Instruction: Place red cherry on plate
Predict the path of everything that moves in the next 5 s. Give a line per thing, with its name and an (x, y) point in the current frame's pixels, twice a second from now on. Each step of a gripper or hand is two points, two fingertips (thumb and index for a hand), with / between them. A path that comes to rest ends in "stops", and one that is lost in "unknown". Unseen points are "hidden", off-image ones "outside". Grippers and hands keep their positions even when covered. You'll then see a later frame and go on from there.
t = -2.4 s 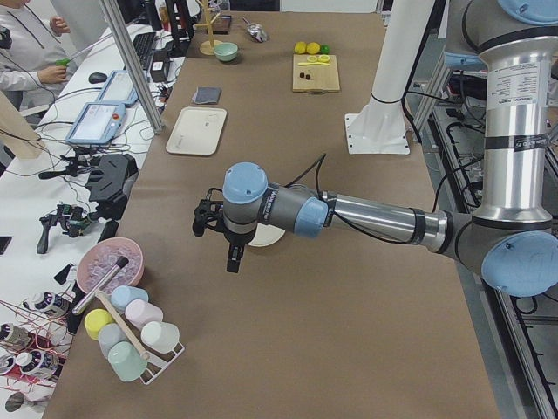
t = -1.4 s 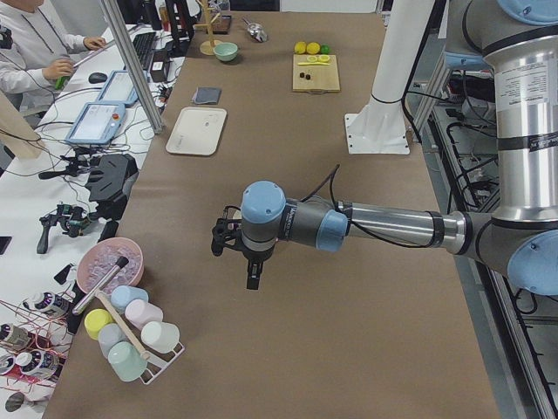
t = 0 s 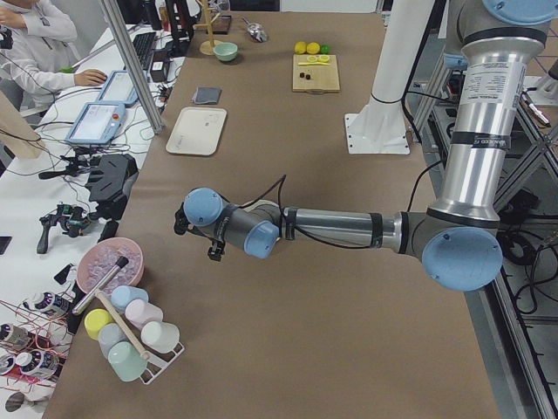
round cream plate: (260, 223) (260, 223) (260, 223) (260, 223) (260, 223) (260, 223) (256, 208) (253, 193) (250, 175) (253, 145) (257, 116)
robot's left gripper: (222, 253)/(230, 225) (227, 250)/(234, 225) (239, 251)/(244, 227) (252, 256)/(257, 232) (255, 257)/(259, 234) (255, 255)/(259, 235) (257, 248)/(258, 243) (260, 244)/(260, 243) (243, 193)/(243, 192) (241, 132)/(241, 131) (256, 120)/(256, 119)

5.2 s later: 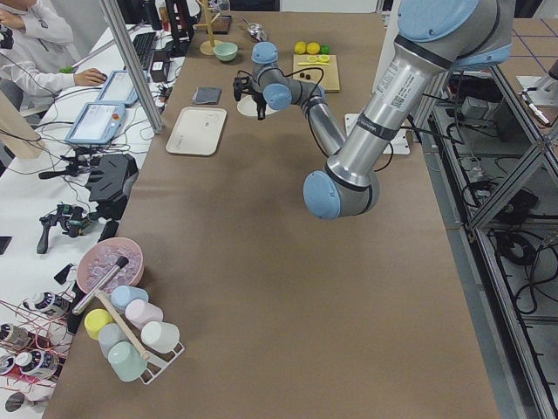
round cream plate: (258, 104) (260, 112) (264, 122) (269, 127) (272, 129) stops
robot's left gripper: (260, 121)/(260, 120) (260, 129)/(261, 128) (263, 140)/(263, 139) (268, 142)/(268, 141) (271, 147)/(271, 146) (271, 152)/(272, 142) (270, 163)/(272, 144) (256, 183)/(261, 162) (238, 210)/(244, 185) (228, 228)/(236, 200) (232, 260)/(242, 230)

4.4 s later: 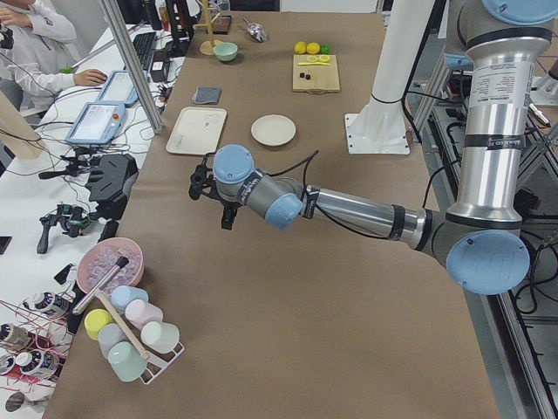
hand on the left: (24, 15)/(32, 24) (20, 16)/(28, 26) (17, 17)/(24, 28) (17, 18)/(24, 28) (17, 18)/(24, 29) (18, 18)/(26, 28) (21, 17)/(30, 27) (27, 15)/(36, 26) (33, 13)/(43, 24) stops
robot's left gripper: (229, 223)/(237, 196) (229, 248)/(239, 219) (236, 295)/(245, 264) (237, 312)/(245, 279) stops
robot's right gripper: outside outside outside outside (272, 17)/(270, 9) (280, 37)/(279, 28) (291, 57)/(291, 46) (301, 69)/(301, 59) (304, 75)/(304, 66) (306, 77)/(306, 74) (306, 77)/(306, 76)

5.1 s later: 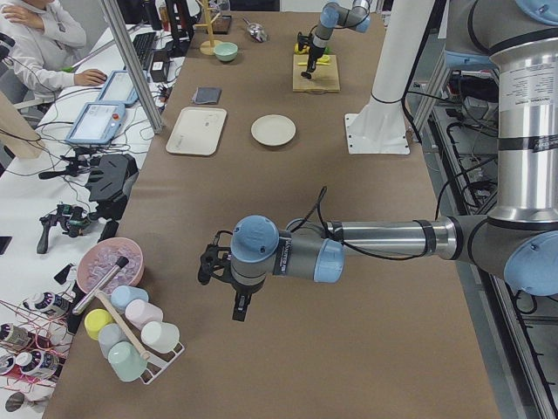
pair of dark red cherries: (306, 75) (294, 60) (282, 45) (273, 38) (274, 70) (273, 93) (272, 113) (272, 128) (275, 130) stops
robot's left gripper: (240, 312)/(248, 280) (240, 310)/(249, 277) (241, 309)/(250, 276) (244, 308)/(253, 276) (247, 309)/(252, 276) (251, 310)/(255, 277) (256, 314)/(259, 281) (267, 323)/(268, 288) (277, 327)/(277, 291) (282, 328)/(281, 292) (282, 329)/(281, 293)
robot's right gripper: (306, 76)/(306, 75) (293, 60)/(293, 59) (275, 33)/(275, 32) (273, 37)/(273, 37) (274, 71)/(274, 70) (275, 94)/(275, 93) (266, 117)/(266, 116) (273, 131)/(273, 130) (279, 133)/(279, 132) (275, 132)/(275, 129) (270, 121)/(268, 108)

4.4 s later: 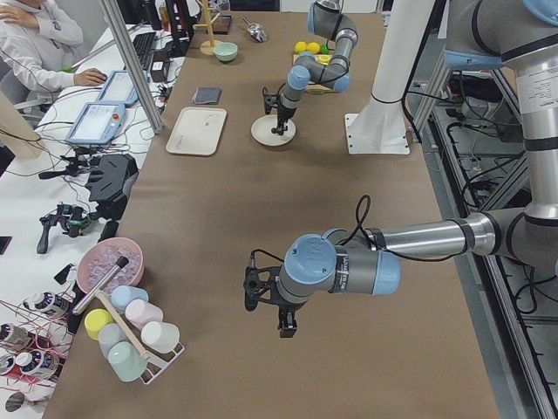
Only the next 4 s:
robot's left gripper: (281, 328)/(280, 292) (282, 329)/(281, 293) (283, 330)/(283, 294) (281, 328)/(282, 293) (269, 319)/(275, 286) (264, 313)/(273, 282) (266, 317)/(276, 287) stops
robot's right gripper: (276, 132)/(276, 131) (271, 129)/(271, 117) (265, 88)/(262, 75) (264, 55)/(259, 44) (273, 29)/(268, 20) (279, 9)/(274, 3) (284, 0)/outside outside outside

